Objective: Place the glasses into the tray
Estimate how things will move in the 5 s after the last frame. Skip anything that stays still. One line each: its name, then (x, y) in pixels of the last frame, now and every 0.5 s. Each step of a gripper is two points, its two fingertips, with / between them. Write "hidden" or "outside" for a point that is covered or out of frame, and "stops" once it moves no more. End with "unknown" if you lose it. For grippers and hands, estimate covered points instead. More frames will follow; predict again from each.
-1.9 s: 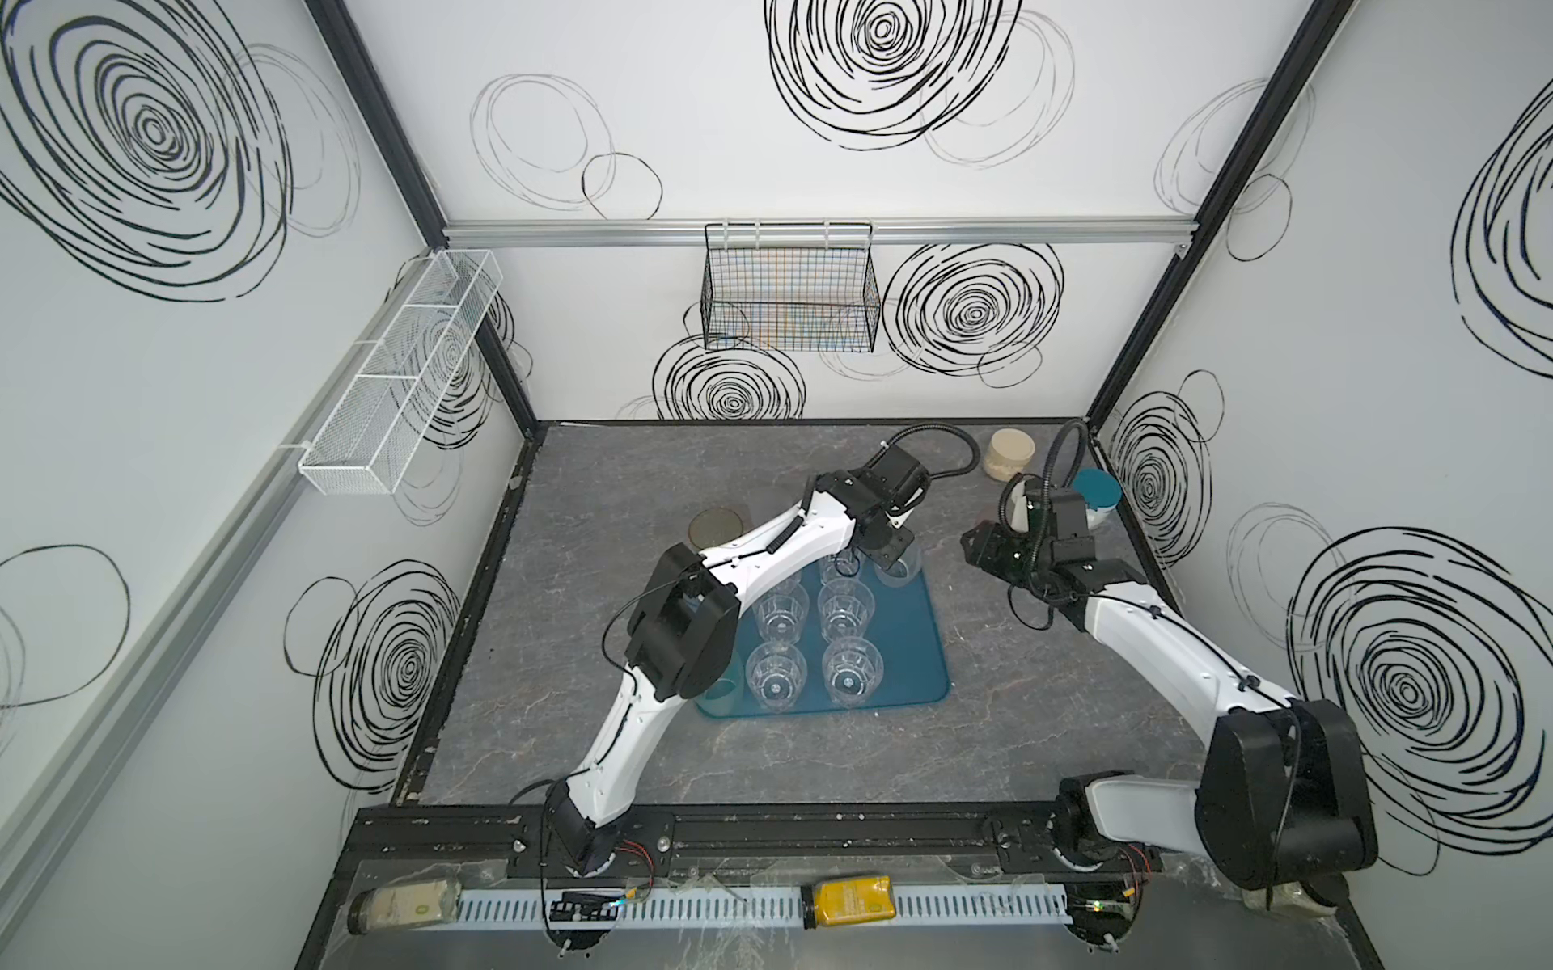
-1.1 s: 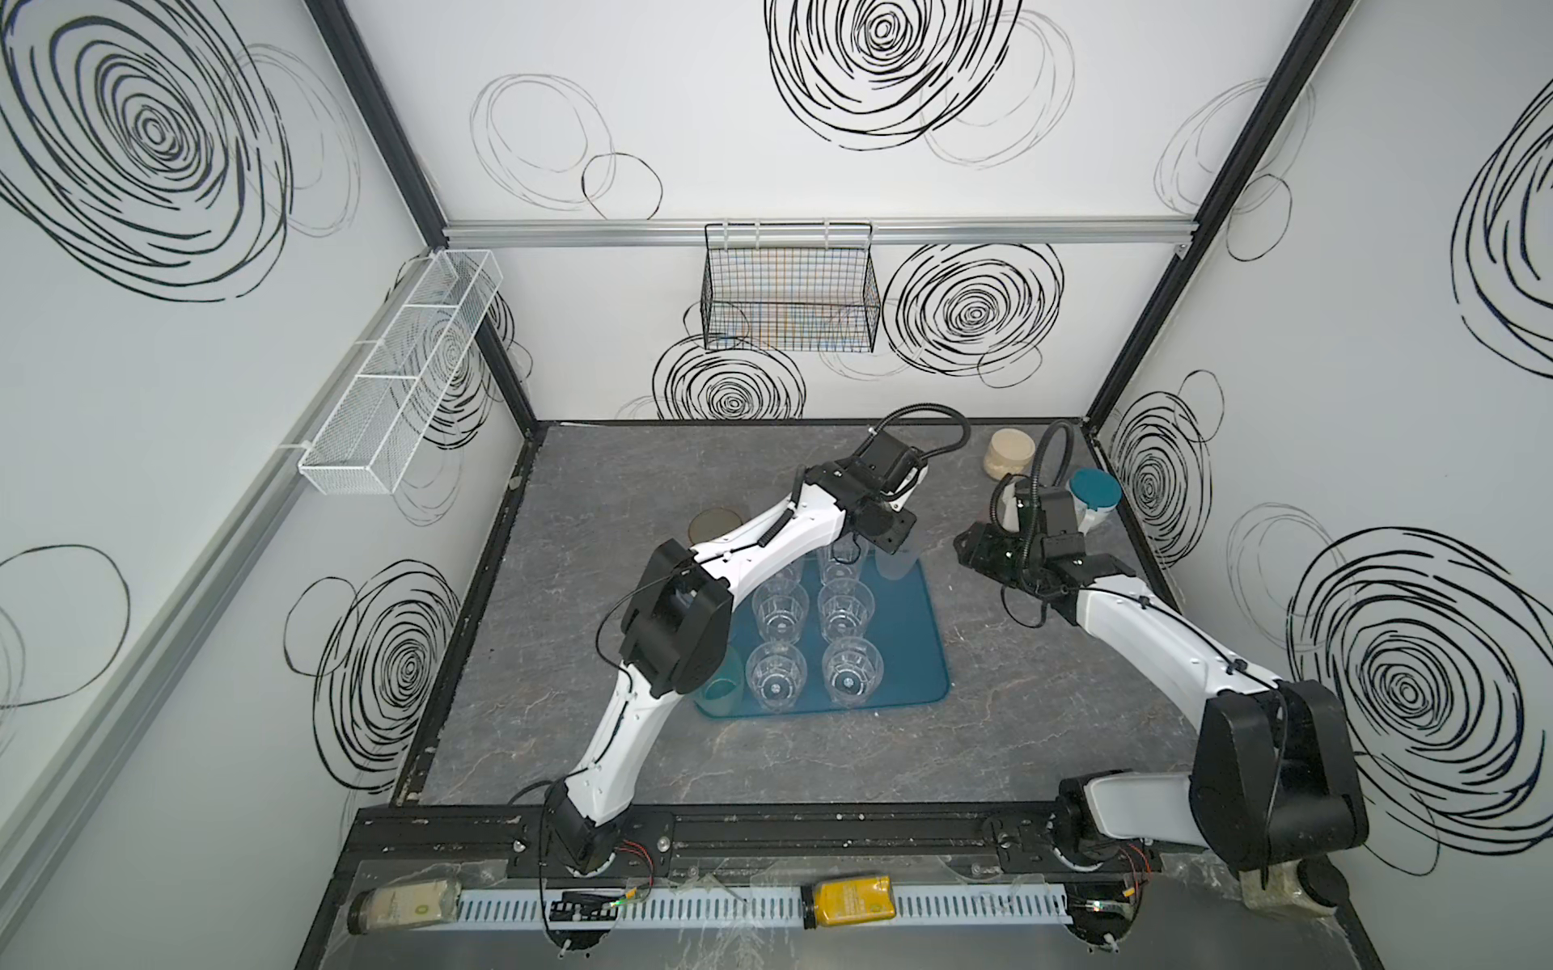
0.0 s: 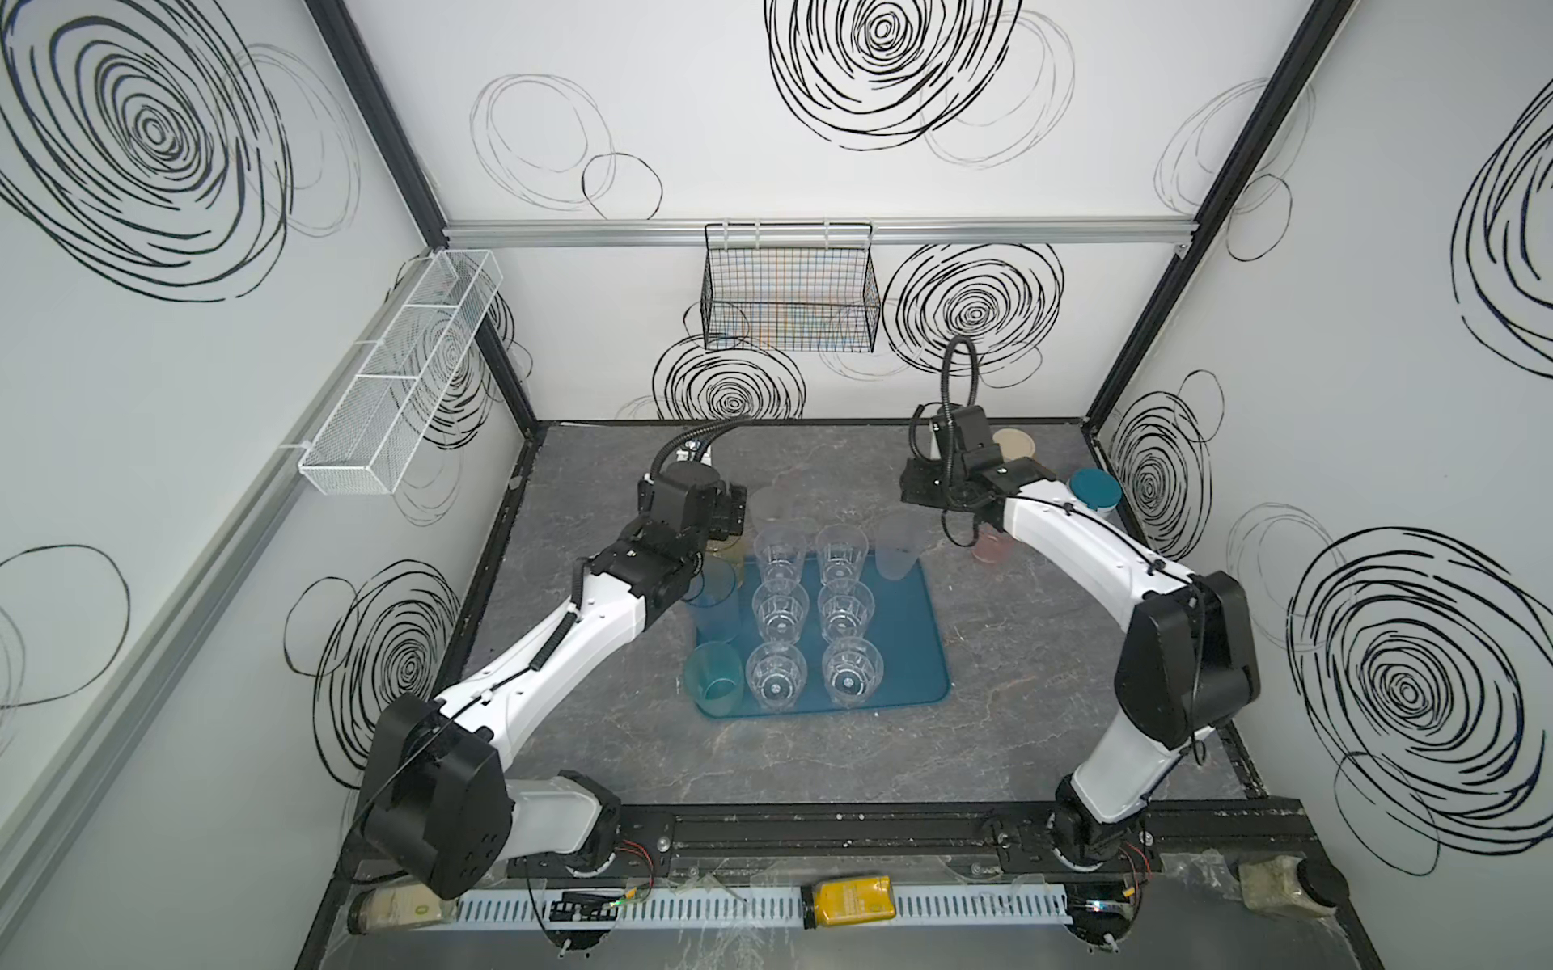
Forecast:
clear frosted glass: (793, 500) (793, 500) (793, 500) (793, 495) (793, 485) (829, 521) (874, 568) (908, 604) stops
robot's left gripper: (669, 480)/(731, 486) (660, 490)/(721, 491) (696, 525)/(754, 532) (695, 526)/(753, 532) (697, 526)/(755, 533) (754, 516)/(815, 538) (841, 563)/(898, 602) (825, 559)/(883, 594) (812, 559)/(869, 591) (814, 543)/(871, 576) (833, 560)/(885, 600)
robot's right gripper: (893, 481)/(920, 485) (817, 476)/(844, 476) (777, 498)/(802, 496) (796, 502)/(801, 501) (805, 490)/(808, 490) (876, 456)/(879, 456) (950, 565)/(953, 565) (926, 599)/(929, 599) (910, 583)/(926, 582) (971, 499)/(1003, 509) (1002, 506)/(1028, 523)

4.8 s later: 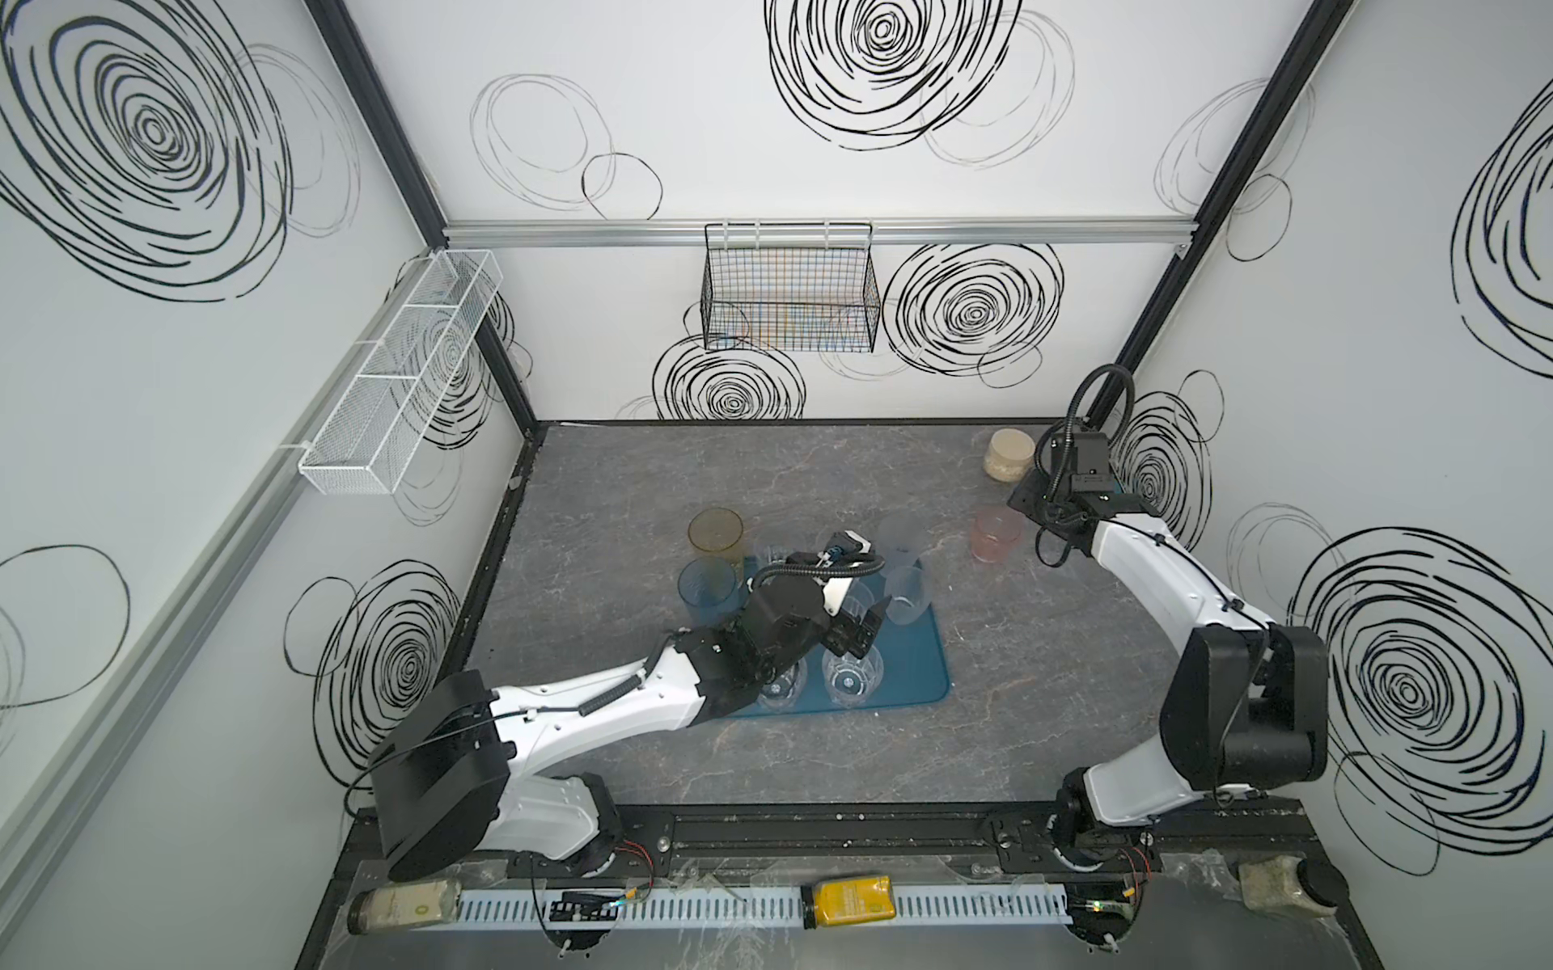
pink glass: (988, 538) (988, 538) (985, 533) (983, 555) (952, 614) (922, 672) stops
robot's left gripper: (836, 558)/(888, 597) (828, 559)/(880, 597) (807, 544)/(862, 580) (795, 541)/(851, 572) (792, 540)/(851, 566) (796, 546)/(856, 570) (798, 549)/(857, 575) (671, 492)/(738, 498) (558, 542)/(623, 522) (555, 573)/(616, 554) (574, 561)/(635, 547)
robot's right gripper: (1013, 488)/(1041, 505) (993, 525)/(1012, 539) (1001, 534)/(1003, 535) (993, 560)/(996, 561) (970, 659)/(972, 659) (938, 669)/(941, 669) (916, 636)/(942, 636) (978, 485)/(1019, 497) (1064, 527)/(1105, 548) (1042, 540)/(1084, 555) (1035, 544)/(1079, 557)

